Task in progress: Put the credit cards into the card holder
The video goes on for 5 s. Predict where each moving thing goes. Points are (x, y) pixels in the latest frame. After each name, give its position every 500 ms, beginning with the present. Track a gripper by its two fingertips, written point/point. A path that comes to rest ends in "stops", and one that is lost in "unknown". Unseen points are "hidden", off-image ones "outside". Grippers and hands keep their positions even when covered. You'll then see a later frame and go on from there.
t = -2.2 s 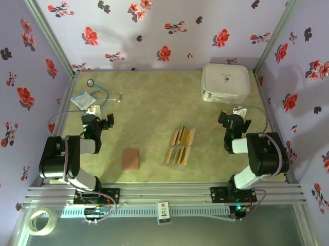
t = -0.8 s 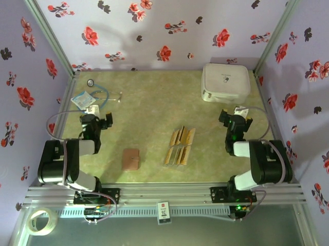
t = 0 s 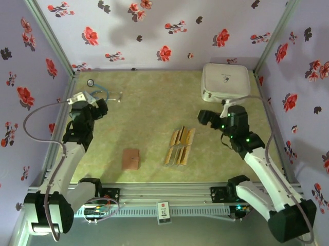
clear stand with gold cards: (179, 147) (179, 147) (179, 147) (180, 147) (182, 143) (186, 133) (188, 122) (189, 117) stops
robot's left gripper: (81, 109)/(99, 101) (89, 113)/(108, 106) (91, 112)/(109, 106) (91, 113)/(110, 107) (92, 113)/(111, 107) (93, 114)/(111, 108) (93, 114)/(111, 108) (94, 115)/(112, 109) (98, 128)/(116, 121) (108, 148)/(124, 140) (113, 158)/(129, 150)
robot's right gripper: (202, 112)/(217, 115) (170, 160)/(183, 154) (155, 183)/(168, 173) (156, 184)/(168, 173) (161, 180)/(173, 169) (167, 166)/(180, 158) (175, 151)/(188, 144) (171, 142)/(187, 136) (175, 133)/(193, 128) (166, 140)/(181, 138) (157, 151)/(168, 151)

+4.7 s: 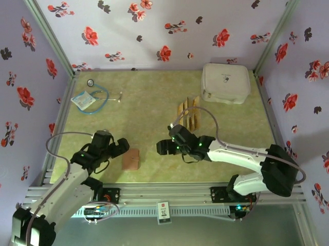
brown leather card holder: (131, 159) (131, 159) (131, 159) (133, 159) (134, 159) (134, 158) (134, 157) (136, 151) (142, 137) (142, 120) (144, 115)
robot's left gripper: (109, 152)/(125, 144) (116, 159)/(131, 151) (123, 158)/(138, 151) (119, 152)/(136, 145) (111, 155)/(129, 149) (110, 161)/(128, 155) (111, 161)/(128, 155) (115, 140)/(132, 133) (121, 125)/(135, 117) (135, 117)/(145, 106) (139, 104)/(143, 95)
robot's right gripper: (160, 146)/(172, 145) (155, 150)/(164, 151) (151, 157)/(159, 157) (144, 162)/(151, 162) (141, 164)/(147, 164) (138, 164)/(144, 165) (139, 166)/(139, 166) (142, 156)/(142, 156) (148, 140)/(148, 140) (147, 126)/(147, 126) (148, 121)/(148, 121)

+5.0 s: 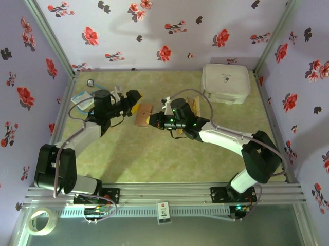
brown leather card holder: (144, 115) (144, 114) (141, 112) (139, 110) (141, 109) (142, 110) (142, 110) (142, 111) (143, 112) (143, 114) (142, 116)
robot's left gripper: (139, 104)/(143, 95) (141, 102)/(144, 93) (141, 108)/(144, 98) (141, 101)/(143, 94) (141, 102)/(142, 96) (137, 103)/(139, 96) (138, 103)/(139, 98) (139, 105)/(140, 102) (139, 104)/(140, 103) (138, 106)/(139, 105) (138, 108)/(138, 108)
robot's right gripper: (148, 121)/(148, 121) (148, 120)/(148, 120) (146, 117)/(146, 117) (145, 116)/(145, 116) (146, 116)/(146, 116) (148, 116)/(148, 116) (148, 118)/(148, 118) (147, 118)/(147, 118) (147, 118)/(147, 118) (151, 113)/(159, 116) (143, 114)/(154, 115)

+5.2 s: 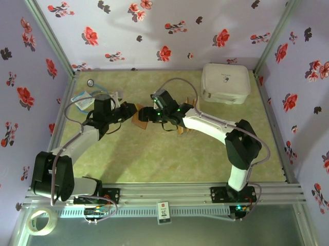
brown leather card holder: (141, 116) (142, 117) (142, 118) (142, 118) (144, 121) (149, 130) (143, 135) (147, 137) (151, 139) stops
robot's left gripper: (138, 108)/(138, 108) (138, 109)/(138, 109) (138, 109)/(138, 109) (138, 109)/(138, 109) (136, 115)/(140, 112) (136, 125)/(140, 121) (134, 128)/(139, 124) (130, 134)/(139, 130) (131, 135)/(141, 132) (131, 134)/(141, 132) (133, 136)/(140, 134)
robot's right gripper: (141, 116)/(152, 117) (157, 124)/(164, 124) (154, 118)/(163, 119) (153, 120)/(155, 120) (153, 118)/(153, 118) (146, 119)/(146, 119) (151, 129)/(151, 129) (161, 132)/(161, 132) (168, 141)/(168, 141) (167, 140)/(167, 140) (166, 139)/(170, 139)

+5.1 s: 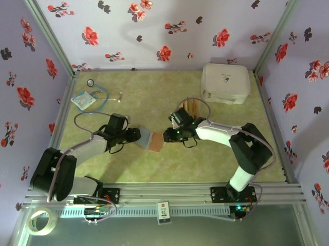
robot's left gripper: (133, 136)/(139, 134) (133, 136)/(139, 134) (134, 134)/(138, 133) (137, 132)/(137, 132) (138, 130)/(138, 130) (139, 132)/(139, 132) (144, 133)/(144, 133) (139, 134)/(139, 134) (137, 136)/(137, 136) (135, 136)/(135, 136) (134, 137)/(134, 137)
robot's right gripper: (166, 139)/(171, 138) (157, 135)/(161, 135) (157, 142)/(158, 142) (158, 143)/(159, 143) (157, 142)/(159, 142) (158, 141)/(160, 141) (157, 142)/(159, 142) (161, 140)/(165, 140) (166, 139)/(169, 139) (151, 136)/(153, 136) (144, 140)/(146, 140)

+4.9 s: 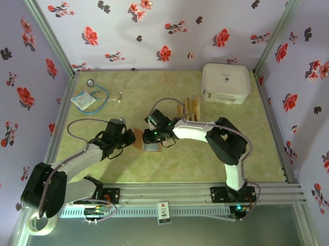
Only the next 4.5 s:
robot's left gripper: (134, 137)/(134, 137) (134, 137)/(134, 137) (129, 139)/(135, 136) (131, 126)/(141, 122) (133, 136)/(143, 130) (134, 136)/(143, 131) (133, 138)/(143, 132) (136, 124)/(145, 119) (138, 133)/(146, 129) (139, 137)/(144, 135)
robot's right gripper: (145, 141)/(147, 140) (143, 142)/(145, 142) (144, 143)/(146, 143) (144, 143)/(146, 143) (145, 143)/(146, 143) (151, 137)/(153, 137) (163, 143)/(166, 143) (162, 139)/(164, 139) (158, 136)/(162, 136) (158, 140)/(161, 141)

